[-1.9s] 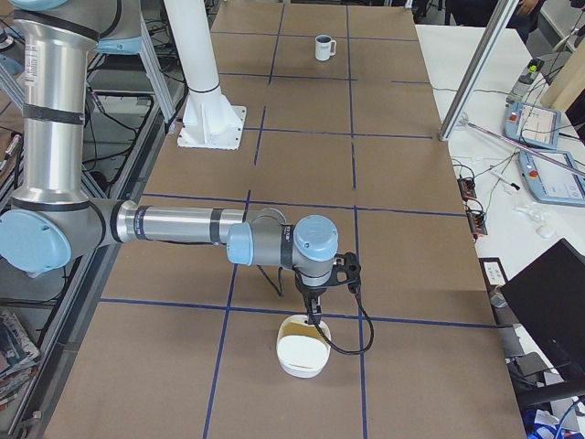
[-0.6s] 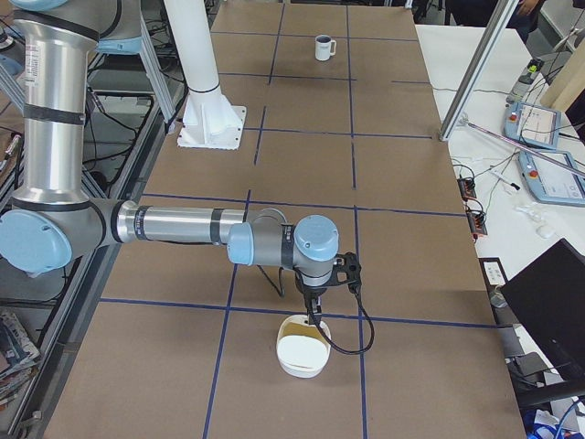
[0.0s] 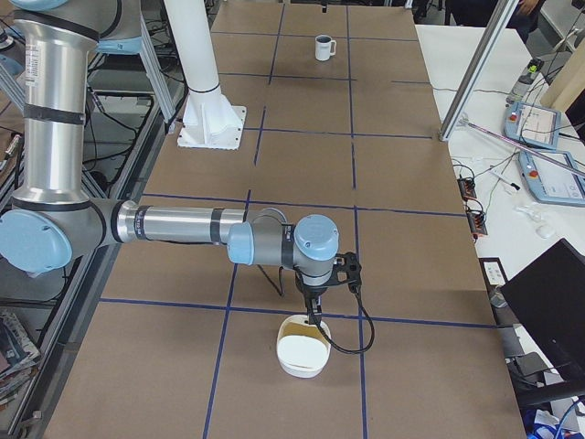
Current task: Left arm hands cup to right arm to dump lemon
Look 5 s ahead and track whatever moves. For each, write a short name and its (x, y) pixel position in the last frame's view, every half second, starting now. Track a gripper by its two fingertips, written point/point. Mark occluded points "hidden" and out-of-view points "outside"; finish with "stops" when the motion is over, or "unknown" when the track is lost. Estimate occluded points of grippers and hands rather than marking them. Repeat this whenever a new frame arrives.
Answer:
robot's left gripper: (326, 10)/(323, 18) (320, 29)/(319, 37) (320, 33)/(320, 42) (321, 35)/(321, 43) (322, 37)/(322, 44) (323, 40)/(323, 44) (322, 41)/(322, 45) (321, 44)/(321, 45) (321, 40)/(321, 41) (325, 36)/(325, 36) (330, 41)/(330, 41)
robot's right gripper: (309, 284)/(312, 317) (308, 285)/(312, 317) (308, 285)/(312, 317) (308, 285)/(312, 318) (308, 285)/(312, 318) (308, 285)/(312, 318) (308, 285)/(312, 318) (308, 285)/(312, 318) (310, 283)/(314, 316) (321, 271)/(332, 302) (343, 224)/(363, 246)

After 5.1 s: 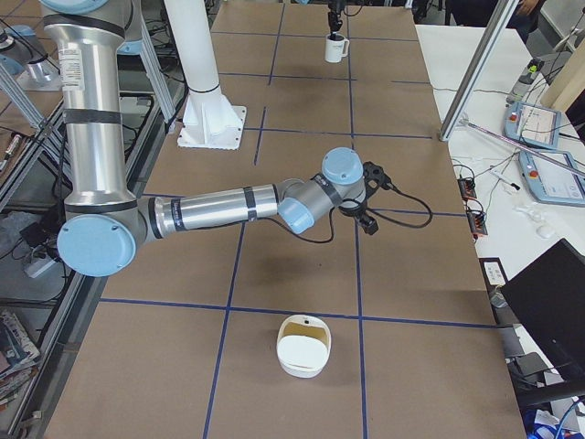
white mug: (335, 48) (336, 59) (337, 69) (335, 78) (327, 84) (323, 86) (318, 87) stops
robot's left gripper: (331, 43)/(331, 44) (329, 58)/(329, 59) (331, 68)/(331, 68) (329, 72)/(329, 72) (320, 78)/(320, 79) (313, 83)/(313, 83) (308, 85)/(309, 85) stops
robot's right gripper: (346, 210)/(367, 230) (346, 150)/(367, 164) (329, 109)/(347, 121) (311, 94)/(328, 104) (308, 91)/(324, 101) stops

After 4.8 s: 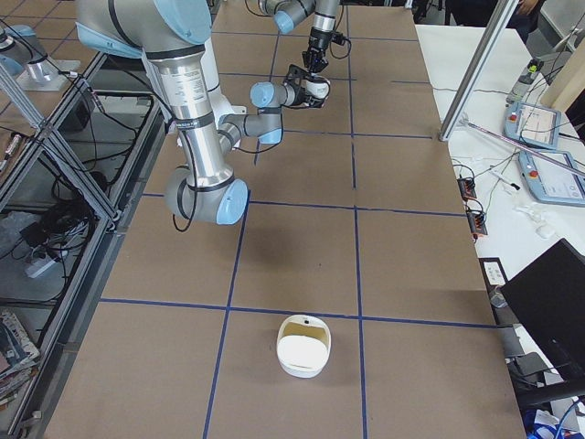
white mug: (316, 88) (320, 92) (323, 96) (327, 100) (352, 123) (363, 149) (358, 180) (336, 222) (324, 251) (315, 278) (315, 282)
yellow-green lemon: hidden hidden hidden hidden hidden hidden hidden (326, 231) (319, 251) (311, 275) hidden
robot's left gripper: (308, 85)/(309, 85) (307, 81)/(312, 83) (309, 65)/(322, 71) (316, 69)/(324, 77) (326, 60)/(326, 69) (328, 45)/(327, 54) stops
robot's right gripper: (307, 91)/(323, 101) (307, 92)/(321, 101) (307, 94)/(321, 103) (319, 101)/(332, 109) (344, 121)/(356, 132) (358, 147)/(368, 162) (348, 176)/(356, 196) (327, 214)/(334, 239) (309, 249)/(311, 280) (312, 259)/(309, 288) (317, 265)/(311, 287)

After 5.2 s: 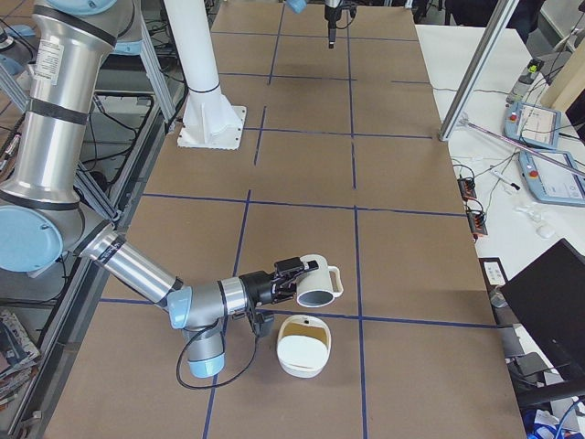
white mug: (315, 281) (316, 282) (316, 284) (314, 284) (311, 284) (310, 283) (309, 283) (307, 277) (305, 274) (303, 272) (310, 269)
robot's right gripper: (319, 265)/(312, 283) (321, 271)/(314, 280) (323, 277)/(316, 278) (320, 278)/(312, 272) (317, 280)/(310, 270) (315, 280)/(308, 270) (314, 279)/(308, 269) (311, 270)/(307, 270) (304, 258)/(302, 273) (294, 252)/(295, 278) (308, 251)/(312, 281)

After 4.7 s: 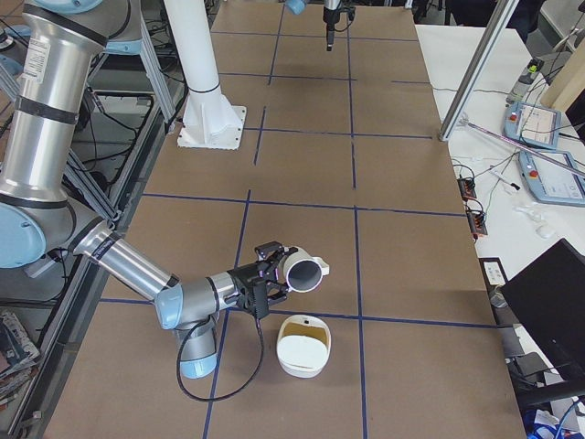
white mug: (302, 271) (316, 267) (335, 256) (362, 212) (385, 170) (374, 138) (362, 111) (351, 105) (342, 99) (340, 94) (340, 92)
robot's left gripper: (327, 46)/(328, 55) (326, 47)/(326, 56) (324, 53)/(323, 62) (325, 56)/(324, 64) (326, 60)/(326, 69) (321, 60)/(323, 69) (328, 67)/(335, 76) (332, 70)/(340, 78) (333, 70)/(340, 79) (334, 74)/(341, 82) (334, 76)/(341, 83)
robot's right gripper: (297, 251)/(299, 279) (311, 255)/(319, 285) (321, 255)/(338, 276) (355, 217)/(375, 235) (374, 170)/(391, 184) (367, 135)/(380, 146) (353, 110)/(364, 119) (341, 104)/(351, 113) (334, 99)/(344, 107) (333, 94)/(343, 102) (333, 92)/(342, 100)

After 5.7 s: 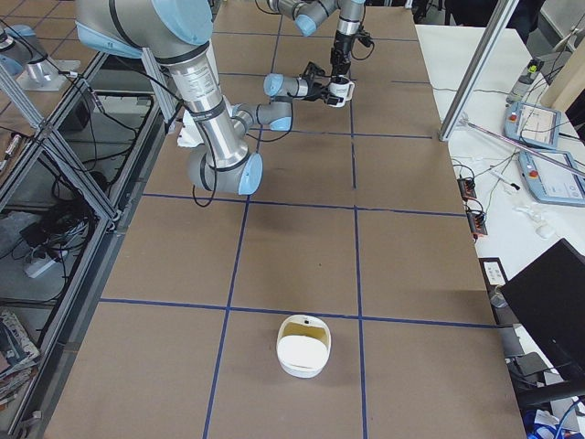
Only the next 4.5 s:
white mug: (339, 92) (339, 93) (339, 94) (345, 90) (356, 83) (359, 71) (343, 49) (329, 38) (315, 33) (320, 38)
robot's left gripper: (332, 80)/(336, 85) (332, 84)/(334, 87) (333, 86)/(333, 86) (336, 89)/(336, 89) (350, 85)/(350, 86) (357, 63)/(357, 63) (342, 40)/(342, 40) (323, 27)/(323, 27) (314, 28)/(314, 28) (319, 35)/(319, 36)
robot's right gripper: (332, 92)/(342, 100) (332, 92)/(342, 101) (328, 94)/(340, 103) (327, 95)/(338, 104) (327, 94)/(338, 104) (329, 92)/(341, 102) (344, 105)/(355, 114) (364, 134)/(375, 147) (380, 158)/(389, 177) (384, 184)/(394, 208)

